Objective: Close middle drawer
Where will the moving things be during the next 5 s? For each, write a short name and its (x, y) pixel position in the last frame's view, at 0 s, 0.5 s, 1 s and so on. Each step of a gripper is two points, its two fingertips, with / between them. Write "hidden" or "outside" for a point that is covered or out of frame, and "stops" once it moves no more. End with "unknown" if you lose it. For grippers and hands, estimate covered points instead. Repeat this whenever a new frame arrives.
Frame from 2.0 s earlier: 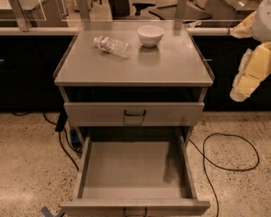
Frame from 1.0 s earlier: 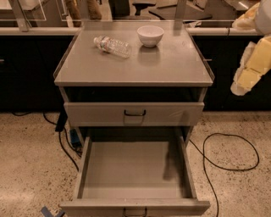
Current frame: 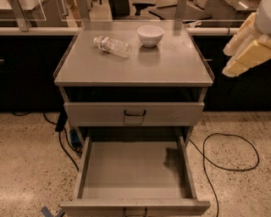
robot gripper: (227, 74)/(225, 52) (227, 67)/(225, 57) (228, 75)/(225, 70) (228, 92)/(225, 86) (226, 117)/(223, 112) (221, 140)/(218, 134) (214, 160)/(212, 154) (211, 167)/(209, 161) (206, 175)/(204, 170) (200, 190)/(198, 185) (196, 200)/(194, 196)

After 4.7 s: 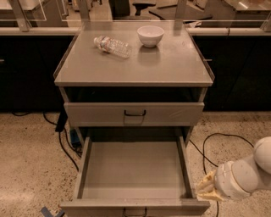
robot gripper: (198, 195)/(196, 189) (195, 203)/(193, 200) (192, 211)/(190, 210) (190, 215)/(188, 215) outside outside outside (171, 215)/(170, 215) stops

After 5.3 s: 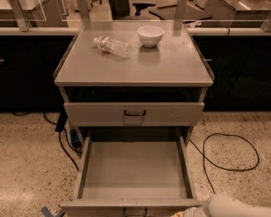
grey drawer with black handle: (135, 175) (135, 171) (135, 170) (135, 170) (135, 170) (135, 170) (135, 170) (135, 170) (135, 170) (135, 167) (135, 164)
robot gripper: (171, 215)/(169, 215) (173, 215)/(171, 208) (173, 215)/(171, 208) (172, 215)/(170, 215) (170, 215)/(169, 215) (167, 215)/(165, 215) (161, 215)/(160, 215) (162, 215)/(160, 215) (162, 215)/(161, 213) (156, 210)/(155, 206) (160, 212)/(159, 208)

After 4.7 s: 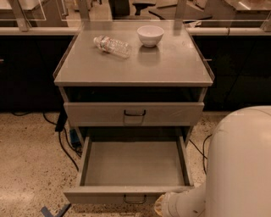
grey drawer with black handle: (135, 164) (135, 164) (135, 164) (135, 164) (135, 162) (135, 160) (135, 160) (135, 159) (135, 156) stops
robot gripper: (156, 209)/(155, 205) (162, 213)/(161, 209) (155, 213)/(155, 210) (146, 208)/(145, 204) (152, 206)/(151, 203) (158, 209)/(158, 205) (155, 205)/(155, 201) (151, 201)/(151, 197) (148, 198)/(147, 195) (146, 197)/(145, 193) (143, 195)/(143, 191)

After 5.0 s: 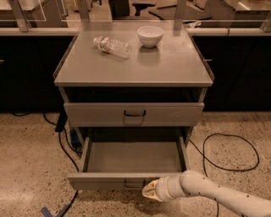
grey drawer with black handle: (135, 153) (135, 149) (135, 148) (135, 147) (135, 145) (135, 142) (135, 140) (135, 140) (135, 140) (135, 139) (135, 134)
robot gripper: (143, 195)/(143, 191) (143, 194)/(143, 190) (146, 185)/(146, 182) (144, 184)/(143, 181) (143, 184)/(143, 180) (141, 179)/(140, 176) (141, 178)/(140, 174) (141, 177)/(140, 173) (141, 176)/(141, 172) (143, 170)/(143, 167) (146, 162)/(145, 158)

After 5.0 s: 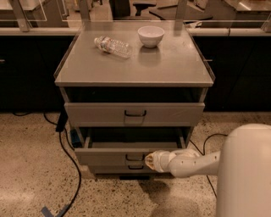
grey drawer with black handle: (135, 134) (135, 132) (135, 132) (135, 132) (135, 131) (135, 129) (135, 126) stops
robot gripper: (146, 162)/(145, 158) (144, 160)/(144, 157) (144, 160)/(144, 156) (142, 161)/(142, 158) (141, 161)/(141, 158) (139, 159)/(139, 156) (137, 155)/(137, 152) (136, 153)/(137, 150) (136, 153)/(137, 150) (137, 155)/(137, 150) (138, 162)/(137, 150)

